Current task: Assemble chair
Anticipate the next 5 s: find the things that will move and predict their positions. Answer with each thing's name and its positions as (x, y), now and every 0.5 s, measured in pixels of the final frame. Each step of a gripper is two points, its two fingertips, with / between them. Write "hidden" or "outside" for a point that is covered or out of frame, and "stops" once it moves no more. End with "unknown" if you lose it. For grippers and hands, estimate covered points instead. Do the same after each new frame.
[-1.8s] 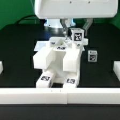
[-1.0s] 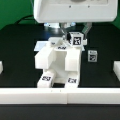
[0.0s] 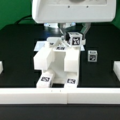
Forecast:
gripper: (68, 40)/(78, 40) (68, 40)/(79, 40) (69, 40)/(80, 40) (71, 39)/(81, 41) (72, 40)/(81, 42) (74, 40)/(80, 42) (71, 39)/(85, 44) (67, 39)/(88, 43) (64, 41)/(90, 42) (63, 42)/(88, 41) (62, 42)/(84, 41)

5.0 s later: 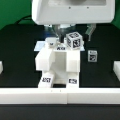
white cube nut with markers: (74, 40) (75, 40) (72, 40) (71, 41) (71, 40) (71, 40) (72, 41) stops
white chair assembly: (60, 61) (58, 62) (57, 62) (57, 62) (57, 62) (58, 61) (59, 61) stops
gripper: (62, 42)/(84, 41) (68, 42)/(78, 42) (66, 43)/(77, 43) (66, 42)/(77, 43) (67, 42)/(77, 44) (69, 42)/(77, 44) (71, 42)/(77, 44) (67, 41)/(83, 45) (63, 41)/(87, 44) (61, 42)/(87, 43) (61, 43)/(85, 42)

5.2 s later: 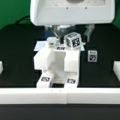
gripper: (61, 43)/(84, 42) (68, 43)/(78, 43) (67, 44)/(77, 44) (67, 44)/(77, 45) (68, 43)/(76, 45) (69, 43)/(79, 46) (67, 42)/(90, 45) (64, 42)/(90, 43) (63, 43)/(89, 43) (67, 43)/(83, 43) (69, 43)/(80, 43)

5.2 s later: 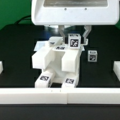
white cube nut with markers: (74, 41) (75, 41) (78, 41) (79, 41) (79, 41) (79, 41) (79, 41) (79, 41) (78, 42) (79, 42) (79, 42)
white chair assembly: (59, 61) (61, 61) (63, 60) (63, 60) (63, 60) (63, 60) (63, 60) (62, 60) (63, 61) stops
gripper: (68, 43)/(80, 44) (71, 45)/(81, 46) (74, 46)/(82, 48) (70, 44)/(91, 48) (68, 45)/(93, 47) (68, 45)/(93, 45) (69, 46)/(87, 45) (73, 46)/(83, 46) (73, 46)/(83, 46) (73, 45)/(83, 47) (75, 45)/(82, 47)

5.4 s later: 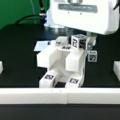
gripper: (73, 44)/(86, 48) (70, 44)/(94, 48) (68, 45)/(94, 46) (67, 46)/(91, 45) (69, 47)/(86, 46) (73, 47)/(83, 47) (72, 47)/(83, 47) (74, 46)/(83, 48) (76, 46)/(84, 48) (72, 44)/(93, 48) (68, 46)/(94, 47)

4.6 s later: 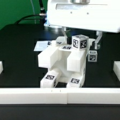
white cube nut with markers: (80, 43) (80, 43) (80, 43) (80, 43) (80, 43) (80, 43) (81, 43) (82, 43) stops
white chair assembly: (65, 61) (65, 61) (65, 61) (64, 60) (63, 60) (64, 61) (66, 61) (68, 62) stops
gripper: (71, 45)/(94, 48) (68, 46)/(94, 47) (67, 47)/(91, 45) (70, 47)/(88, 46) (74, 47)/(84, 47) (73, 47)/(84, 47) (78, 46)/(86, 48) (79, 46)/(87, 49) (73, 45)/(93, 50) (70, 46)/(95, 48) (69, 47)/(94, 47)

